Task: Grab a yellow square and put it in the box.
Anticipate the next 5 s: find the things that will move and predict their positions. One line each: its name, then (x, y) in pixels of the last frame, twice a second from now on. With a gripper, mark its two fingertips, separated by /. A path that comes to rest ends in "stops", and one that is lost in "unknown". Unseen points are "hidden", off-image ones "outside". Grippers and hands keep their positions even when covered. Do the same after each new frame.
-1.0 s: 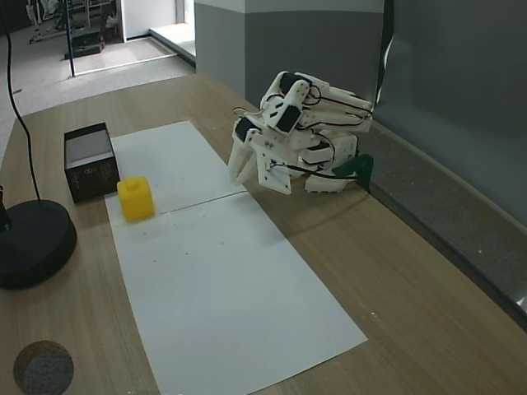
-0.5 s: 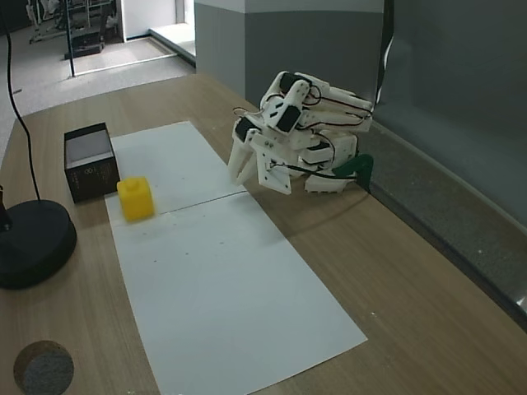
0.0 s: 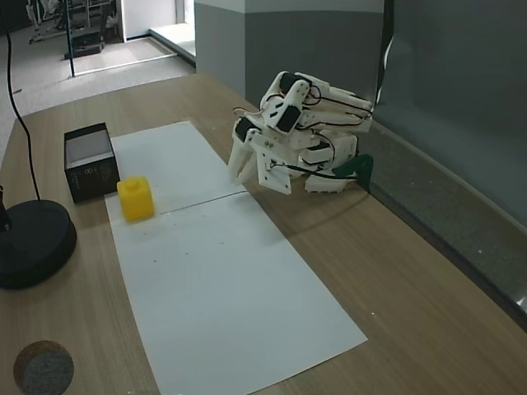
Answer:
yellow cube: (136, 198) (136, 198) (136, 198) (133, 192) (131, 186) (117, 169) (96, 144) (87, 137) (86, 143) (86, 148) (86, 149)
gripper: (235, 185)/(235, 185) (199, 134)/(192, 123) (190, 144)/(155, 120) (167, 186)/(125, 190) (149, 202)/(129, 204) (100, 102)/(86, 94) (92, 130)/(80, 123) (100, 135)/(72, 120) (130, 39)/(129, 39) (210, 68)/(210, 68) (213, 107)/(213, 107)

